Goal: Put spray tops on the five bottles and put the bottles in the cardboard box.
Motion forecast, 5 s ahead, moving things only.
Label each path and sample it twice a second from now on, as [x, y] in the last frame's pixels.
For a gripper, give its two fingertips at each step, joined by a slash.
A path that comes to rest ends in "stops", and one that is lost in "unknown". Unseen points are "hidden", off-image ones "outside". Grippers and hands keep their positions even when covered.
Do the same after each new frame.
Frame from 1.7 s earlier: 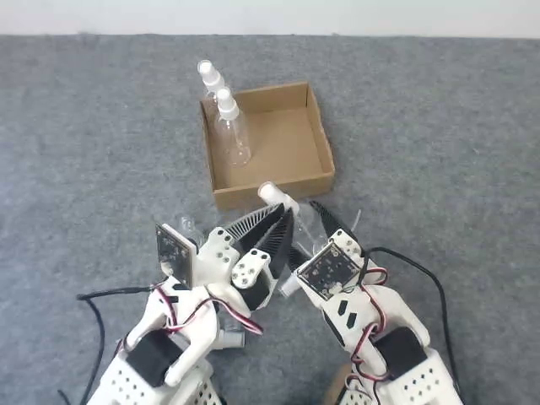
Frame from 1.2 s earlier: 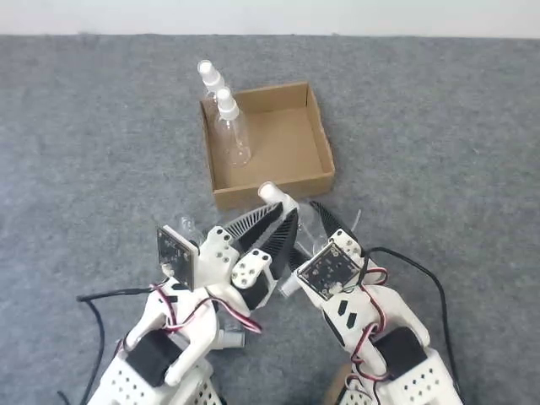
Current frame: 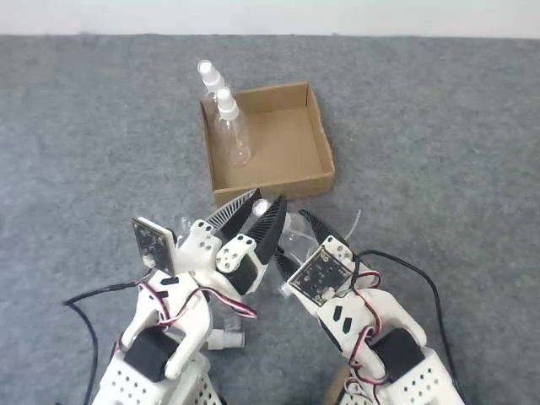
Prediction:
clear bottle with white spray top: [298, 234] [299, 235] [300, 237] [300, 237] [300, 237] [300, 236] [302, 235] [312, 229] [314, 226] [311, 223] [304, 202]
left gripper: [259, 188]/[283, 195] [266, 192]/[283, 197] [271, 194]/[284, 198] [273, 192]/[286, 197] [265, 191]/[285, 196] [252, 187]/[277, 191] [216, 172]/[243, 172] [183, 175]/[198, 174] [174, 197]/[180, 197] [173, 207]/[179, 207] [168, 208]/[172, 208]
right gripper: [273, 244]/[300, 210] [275, 242]/[303, 209] [277, 243]/[304, 211] [277, 246]/[302, 215] [277, 244]/[304, 214] [278, 242]/[305, 213] [280, 240]/[309, 212] [292, 233]/[322, 208] [291, 232]/[323, 210] [288, 225]/[320, 205] [279, 201]/[315, 178]

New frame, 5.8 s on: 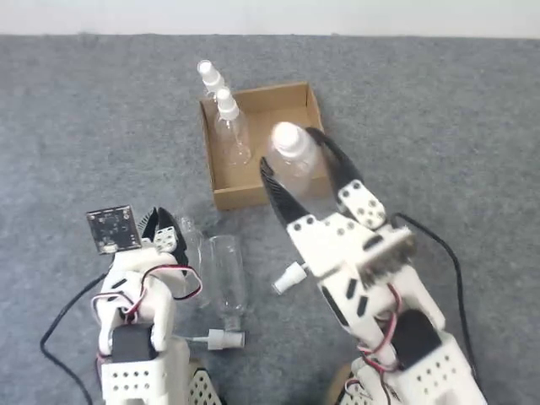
clear bottle with white spray top: [294, 164] [256, 140] [239, 122] [240, 128] [240, 132] [241, 141] [242, 153] [243, 158] [243, 161] stops
right gripper: [262, 157]/[306, 127] [226, 140]/[267, 111] [210, 126]/[250, 101] [213, 131]/[251, 103] [215, 129]/[251, 106] [217, 136]/[251, 118] [219, 150]/[251, 132] [221, 156]/[251, 139] [222, 160]/[252, 143] stops

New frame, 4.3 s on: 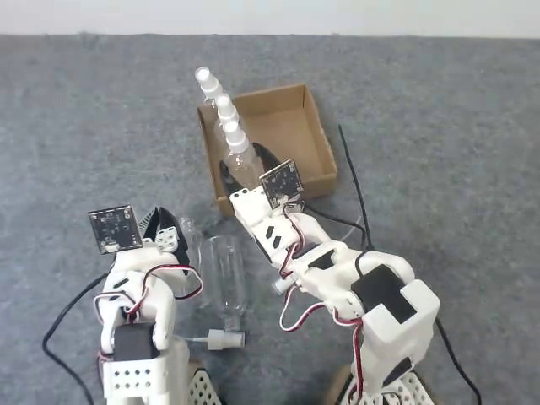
left gripper: [156, 207]/[161, 207] [156, 207]/[161, 207] [156, 207]/[161, 207] [156, 207]/[161, 207] [156, 207]/[161, 207] [156, 207]/[161, 207] [136, 209]/[140, 208] [77, 213]/[82, 211] [63, 214]/[68, 212] stops
right gripper: [221, 160]/[252, 143] [223, 160]/[255, 142] [213, 167]/[254, 142] [217, 172]/[258, 146] [221, 170]/[262, 142] [228, 170]/[273, 142] [232, 183]/[280, 153] [208, 232]/[250, 191] [190, 261]/[234, 225] [196, 268]/[237, 240] [207, 270]/[244, 252]

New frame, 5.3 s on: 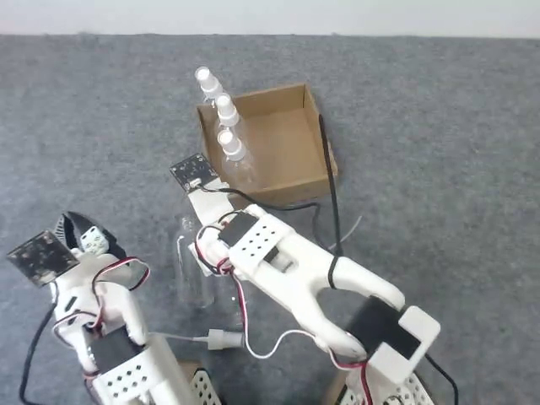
clear uncapped bottle: [231, 278] [244, 280] [257, 281] [258, 272] [255, 278] [254, 277] [257, 280] [257, 278] [266, 256] [313, 214] [378, 185]
right gripper: [213, 272]/[248, 259] [227, 270]/[261, 260] [240, 269]/[274, 261] [239, 259]/[275, 253] [233, 267]/[271, 257] [228, 269]/[267, 254] [232, 270]/[269, 257] [234, 266]/[270, 254] [246, 241]/[283, 233] [296, 195]/[334, 199] [374, 165]/[401, 187]

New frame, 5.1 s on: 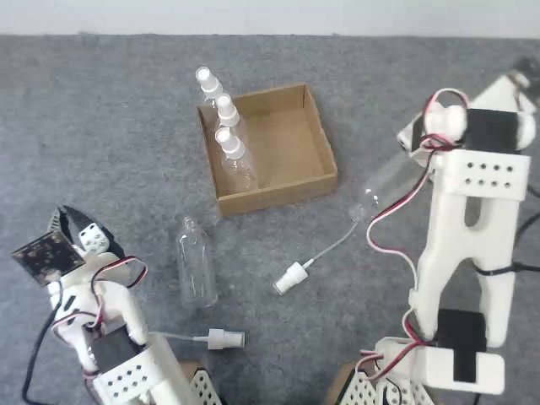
clear uncapped bottle: [391, 181] [396, 203] [405, 223] [412, 238] [411, 242] [411, 242] [409, 243] [407, 243] hidden hidden hidden
right gripper: [389, 160]/[413, 186] [404, 183]/[417, 215] [419, 204]/[425, 239] [428, 215]/[436, 252] [426, 215]/[442, 258] [432, 213]/[464, 253] [420, 235]/[465, 240] [405, 254]/[450, 228] [394, 271]/[413, 225] [396, 281]/[407, 231] [397, 285]/[408, 235]

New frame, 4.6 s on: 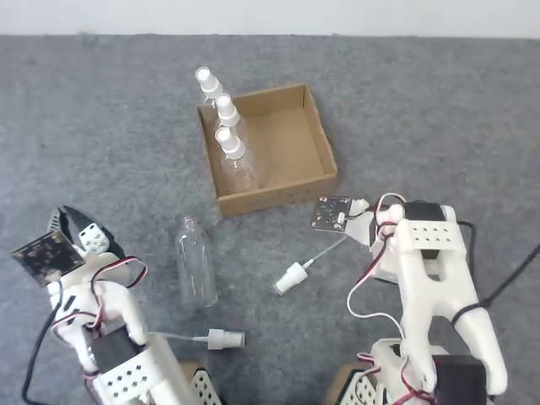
right gripper: [397, 283]/[407, 232] [397, 286]/[408, 236] [398, 280]/[417, 238] [390, 275]/[426, 243] [393, 280]/[425, 244] [395, 286]/[419, 244] [386, 283]/[414, 247] [380, 276]/[411, 246] [375, 273]/[407, 246] [373, 275]/[405, 248] [364, 273]/[405, 245]

